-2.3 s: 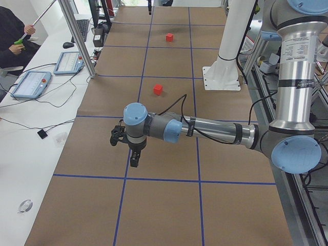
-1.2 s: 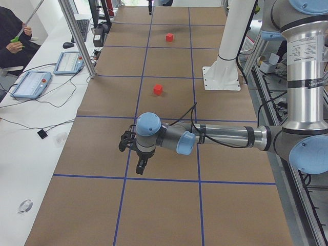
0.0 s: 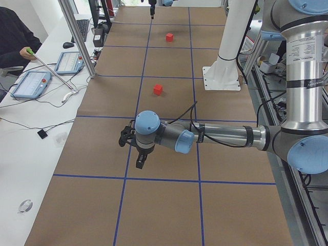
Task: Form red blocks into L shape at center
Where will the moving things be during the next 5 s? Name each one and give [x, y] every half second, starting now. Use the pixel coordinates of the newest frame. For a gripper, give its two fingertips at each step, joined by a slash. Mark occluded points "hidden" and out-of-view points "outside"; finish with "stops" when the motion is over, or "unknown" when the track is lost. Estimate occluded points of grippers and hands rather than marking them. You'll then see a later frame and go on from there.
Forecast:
red cube: [170, 37] [170, 37] [170, 37] [170, 37] [170, 37] [169, 38] [167, 41] [165, 45] [165, 55] [164, 66] [164, 72]
robot's left gripper: [141, 165]/[147, 148] [140, 164]/[147, 147] [139, 162]/[146, 146] [139, 161]/[146, 144] [139, 160]/[146, 143] [139, 160]/[146, 144] [139, 160]/[146, 143] [136, 154]/[145, 139] [137, 153]/[145, 138] stops
robot's right gripper: [153, 20]/[154, 16] [156, 25]/[159, 20] [162, 33]/[166, 29] [165, 36]/[169, 32] [166, 38]/[170, 34] [167, 40]/[171, 36] [168, 41]/[171, 39] [164, 47]/[166, 45] [163, 57]/[164, 54] [164, 69]/[165, 65] [164, 75]/[165, 71]

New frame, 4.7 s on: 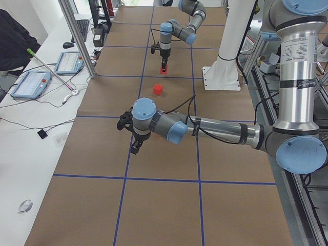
red cube: [163, 70] [165, 73] [166, 74] stops
robot's left gripper: [136, 151]/[145, 136] [136, 151]/[145, 136] [136, 151]/[145, 137] [136, 151]/[145, 136] [136, 151]/[145, 136] [136, 151]/[145, 136] [135, 136]/[142, 122] [139, 109]/[146, 97] [149, 89]/[156, 80] [151, 86]/[158, 78] [151, 90]/[158, 82]
robot's right gripper: [164, 73]/[165, 69] [165, 76]/[166, 72] [166, 77]/[167, 73] [168, 77]/[169, 73] [169, 77]/[169, 73] [168, 78]/[169, 72] [167, 71]/[168, 64] [159, 56]/[161, 50] [156, 48]/[157, 43] [156, 45]/[157, 39] [156, 44]/[157, 39]

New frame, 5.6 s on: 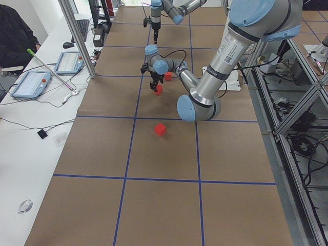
red cube: [158, 90] [157, 87] [156, 84] [154, 80] [157, 78] [159, 77] [161, 76] stops
robot's left gripper: [156, 91]/[162, 84] [156, 92]/[162, 86] [156, 90]/[159, 85] [154, 83]/[156, 78] [157, 78]/[158, 73] [160, 78]/[161, 73] [162, 77]/[163, 73] stops

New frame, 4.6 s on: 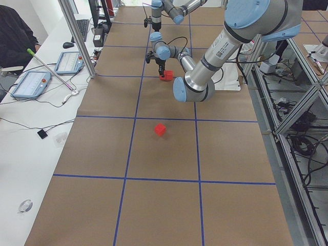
red cube: [160, 130] [160, 130] [160, 130] [160, 130] [160, 130] [160, 130] [160, 130] [160, 130] [160, 130] [160, 126] [160, 122]
robot's left gripper: [163, 77]/[164, 73] [164, 77]/[165, 73] [164, 78]/[166, 70] [159, 75]/[161, 67] [156, 91]/[161, 82] [152, 118]/[160, 110] [156, 129]/[164, 120] [155, 131]/[163, 121] [155, 133]/[163, 123] stops

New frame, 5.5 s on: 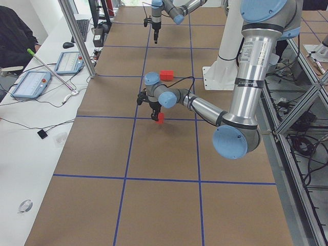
red cube: [159, 118] [156, 92] [157, 85] [158, 80] [160, 80] stops
robot's left gripper: [156, 121]/[159, 115] [156, 94]/[153, 89] [159, 86]/[153, 84] [162, 82]/[155, 80] [164, 80]/[157, 79] stops

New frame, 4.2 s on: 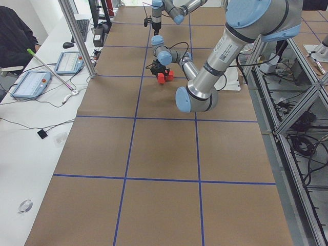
robot's left gripper: [165, 80]/[158, 79] [165, 80]/[158, 79] [165, 80]/[158, 79] [165, 80]/[159, 79] [165, 80]/[159, 79] [166, 80]/[159, 79] [168, 79]/[157, 78] [168, 77]/[157, 76] [166, 76]/[155, 74] [168, 88]/[157, 82] [160, 107]/[154, 97]
robot's right gripper: [156, 44]/[157, 38] [156, 44]/[157, 38] [156, 44]/[157, 38] [156, 44]/[157, 38] [156, 44]/[157, 38] [156, 44]/[157, 38] [156, 44]/[157, 38] [156, 44]/[157, 38] [156, 44]/[157, 38] [156, 42]/[157, 37] [154, 38]/[155, 32]

